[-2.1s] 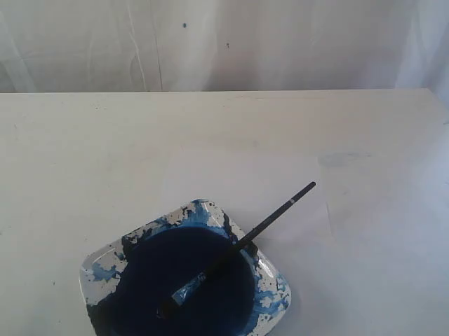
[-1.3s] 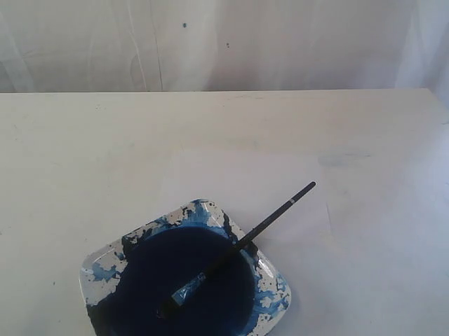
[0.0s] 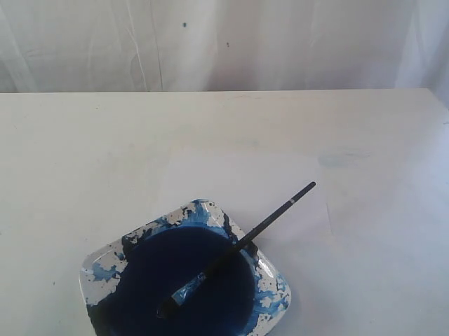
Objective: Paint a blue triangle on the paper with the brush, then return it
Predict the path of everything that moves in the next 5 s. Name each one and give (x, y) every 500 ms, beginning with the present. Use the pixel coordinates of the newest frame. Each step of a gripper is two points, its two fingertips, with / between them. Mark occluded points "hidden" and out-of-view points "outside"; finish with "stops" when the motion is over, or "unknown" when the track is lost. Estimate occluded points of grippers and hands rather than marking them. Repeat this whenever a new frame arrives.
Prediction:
robot's left gripper: outside outside outside (173, 110)/(174, 110) (176, 140)/(177, 140) (173, 134)/(174, 133) (186, 143)/(187, 143) (185, 150)/(186, 150) stops

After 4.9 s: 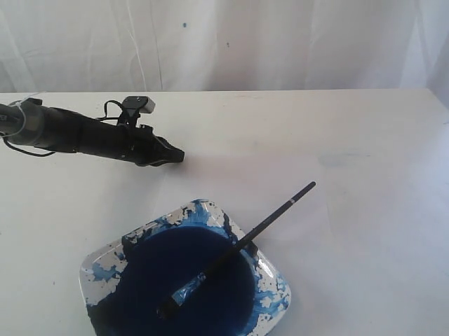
black paintbrush: (236, 249) (236, 249) (236, 249) (236, 249) (236, 249) (235, 248) (233, 246) (239, 243) (233, 213) (233, 174) (231, 148)
robot's right gripper: outside (416, 175)/(416, 175) (341, 193)/(341, 193) (301, 196)/(309, 207) (279, 178)/(300, 200) (267, 179)/(285, 203) (272, 183)/(278, 192) (276, 181)/(279, 186) (274, 140)/(275, 145) (273, 107)/(274, 112) (263, 80)/(264, 84)

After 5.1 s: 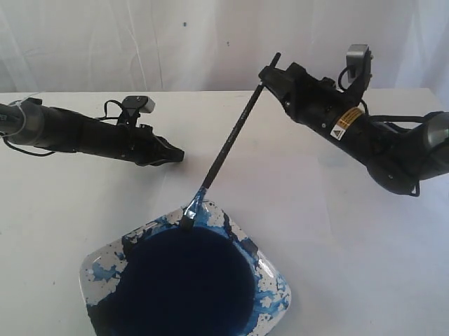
black paintbrush: (230, 143) (236, 134) (242, 132) (234, 125) (228, 129) (232, 130) (237, 121) (251, 100) (253, 111) (269, 105) (286, 98)
robot's right gripper: (262, 75)/(264, 79) (266, 63)/(269, 66) (271, 69)/(274, 72) (270, 57)/(272, 60) (255, 68)/(257, 71) (260, 70)/(263, 73) (259, 63)/(261, 66) (290, 44)/(293, 47) (286, 58)/(289, 61) (292, 57)/(295, 59) (303, 55)/(307, 58)

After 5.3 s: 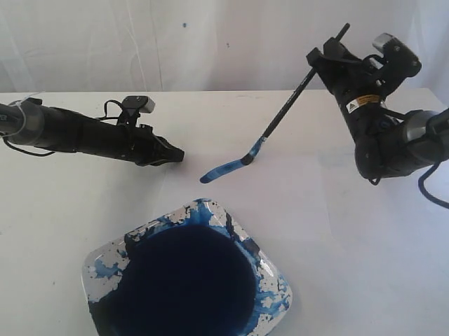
black paintbrush: (295, 94) (278, 90) (260, 86) (242, 82) (232, 94) (231, 105) (227, 103) (244, 101) (267, 102) (303, 99) (289, 92)
robot's right gripper: (325, 46)/(330, 48) (344, 27)/(347, 31) outside (263, 23)/(267, 25) (252, 34)/(256, 35) (244, 47)/(248, 48) (237, 44)/(242, 44) (255, 43)/(261, 43) (280, 51)/(287, 51) (320, 45)/(327, 45) (318, 14)/(326, 15)

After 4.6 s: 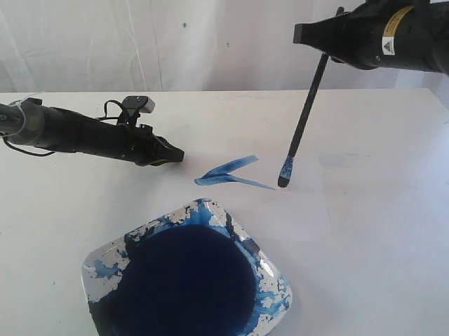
black paintbrush: (311, 98) (284, 91) (260, 83) (267, 90) (272, 94) (281, 95) (281, 103) (281, 110) (288, 114) (296, 116) (304, 125)
robot's right gripper: (325, 40)/(332, 41) (310, 7)/(318, 7) (264, 38)/(271, 36) (268, 46)/(274, 44) (274, 53)/(280, 51) (289, 55)/(295, 53) (288, 65)/(295, 63) (284, 84)/(291, 82) (301, 87)/(309, 85) (303, 98)/(311, 96) (315, 101)/(323, 99)

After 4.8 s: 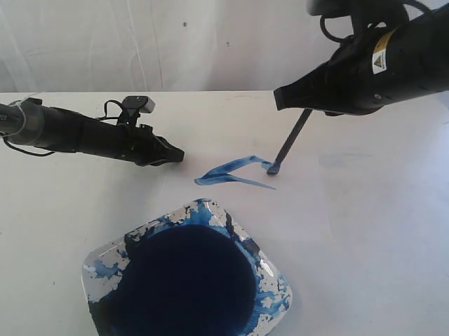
black paintbrush: (302, 122) (309, 129) (321, 129) (314, 101) (296, 100) (293, 122) (301, 134) (316, 145) (320, 135) (310, 131) (297, 145)
robot's right gripper: (313, 98)/(321, 96) (320, 112)/(328, 110) (338, 110)/(346, 108) (333, 80)/(342, 78) (307, 92)/(315, 90) (303, 104)/(310, 102) (312, 124)/(320, 122) (329, 140)/(337, 138) (351, 128)/(360, 125) (321, 129)/(329, 127) (305, 137)/(313, 135)

